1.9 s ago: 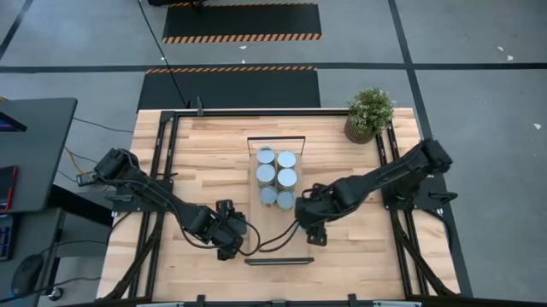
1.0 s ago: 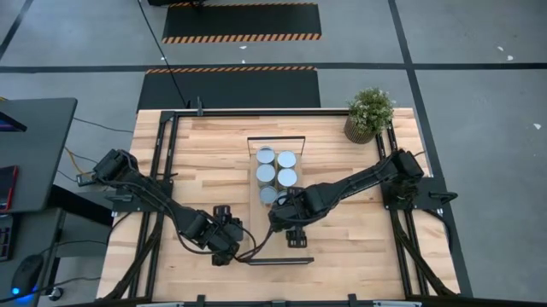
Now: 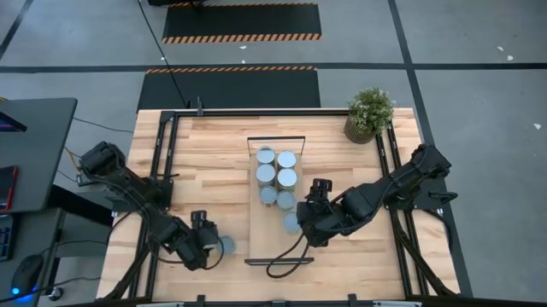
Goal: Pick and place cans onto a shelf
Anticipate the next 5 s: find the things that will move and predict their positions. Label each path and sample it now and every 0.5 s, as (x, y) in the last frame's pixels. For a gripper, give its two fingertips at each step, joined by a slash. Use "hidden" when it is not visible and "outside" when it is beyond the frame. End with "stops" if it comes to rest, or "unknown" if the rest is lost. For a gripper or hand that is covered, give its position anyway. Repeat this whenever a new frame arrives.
can with silver lid: (226, 246) (226, 246) (225, 245) (229, 244) (253, 242) (262, 242) (263, 239) (263, 239) (274, 245) (279, 248) (279, 248)
robot's left gripper: (213, 233)/(213, 249) (223, 237)/(222, 260) (229, 236)/(229, 256) (232, 232)/(232, 250) (266, 230)/(263, 248) (270, 230)/(265, 253) (270, 225)/(263, 250) (261, 221)/(255, 244) (264, 213)/(263, 236) (263, 212)/(262, 236) (258, 222)/(258, 247)
robot's right gripper: (304, 222)/(306, 198) (302, 223)/(304, 199) (301, 223)/(304, 199) (301, 223)/(305, 199) (303, 226)/(306, 202) (304, 228)/(307, 204) (303, 227)/(307, 203) (303, 227)/(306, 203) (302, 227)/(306, 203) (300, 232)/(302, 208) (309, 234)/(311, 210)

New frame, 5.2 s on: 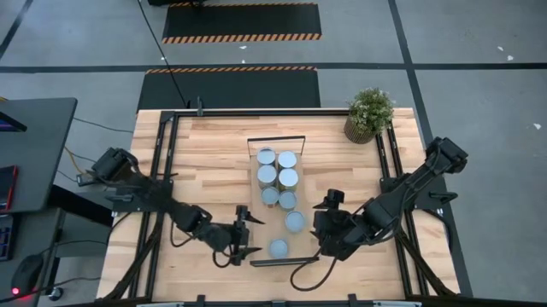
robot's left gripper: (264, 224)/(261, 249) (273, 221)/(266, 242) (280, 228)/(269, 248) (282, 224)/(274, 245) (279, 227)/(271, 248) (273, 229)/(264, 248) (278, 227)/(271, 246) (277, 227)/(271, 247) (261, 216)/(260, 238) (246, 213)/(245, 236) (221, 194)/(219, 211)
robot's right gripper: (311, 232)/(314, 209) (311, 231)/(314, 208) (309, 229)/(313, 206) (309, 229)/(313, 206) (309, 230)/(313, 208) (311, 226)/(314, 204) (310, 225)/(314, 202) (310, 226)/(314, 203) (294, 228)/(300, 210) (286, 235)/(290, 217) (287, 235)/(289, 217)

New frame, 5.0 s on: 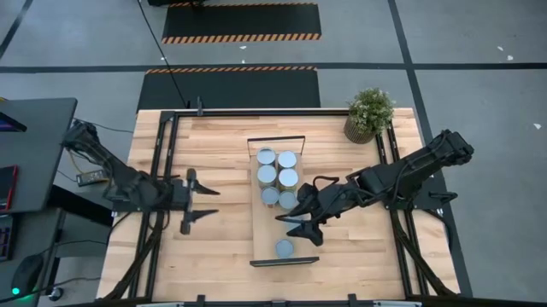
robot's left gripper: (221, 194)/(219, 211) (204, 180)/(203, 190) (201, 176)/(201, 185) (195, 175)/(194, 184) stops
robot's right gripper: (287, 235)/(289, 217) (279, 246)/(279, 224) (275, 243)/(275, 219) (273, 242)/(265, 219) (267, 238)/(256, 218) (264, 242)/(249, 227) (268, 246)/(251, 233) (271, 250)/(255, 239) (275, 250)/(258, 239) (280, 248)/(263, 237) (284, 247)/(267, 237)

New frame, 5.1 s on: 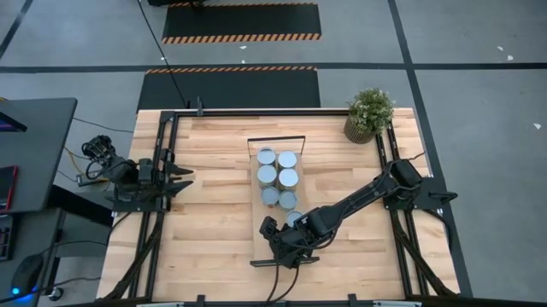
robot's right gripper: (283, 248)/(266, 237) (281, 248)/(264, 236) (266, 238)/(252, 223) (251, 224)/(245, 206) (247, 223)/(245, 205) (240, 222)/(240, 204) (230, 222)/(228, 203) (238, 227)/(234, 209) (247, 235)/(240, 219) (247, 237)/(239, 223) (242, 231)/(235, 215)

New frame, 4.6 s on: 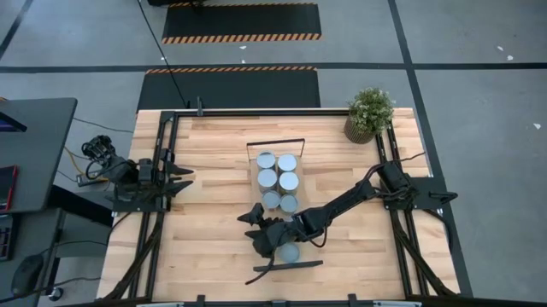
robot's right gripper: (245, 234)/(238, 219) (245, 235)/(237, 220) (240, 212)/(239, 192) (280, 266)/(276, 236) outside/(294, 280) outside/(293, 292) outside/(283, 287) (263, 292)/(272, 269) outside/(262, 290) outside/(252, 295) outside/(255, 290)

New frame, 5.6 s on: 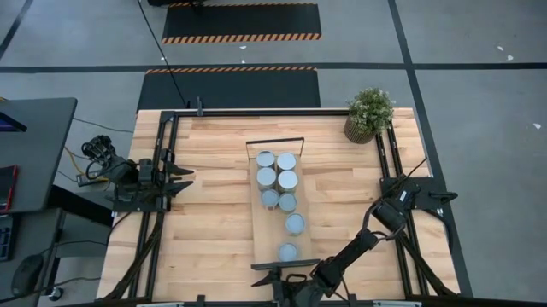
can with silver lid: (287, 252) (288, 249) (288, 246) (289, 245) (289, 245) (289, 245) (289, 245) (290, 244) (290, 242) stops
robot's right gripper: outside/(251, 285) (256, 290)/(261, 267) (251, 305)/(253, 279) outside/(249, 295) outside/(245, 303) outside/(246, 285) (241, 295)/(247, 271) (251, 290)/(255, 266) (249, 297)/(249, 273) (254, 281)/(261, 258) (261, 283)/(269, 261)

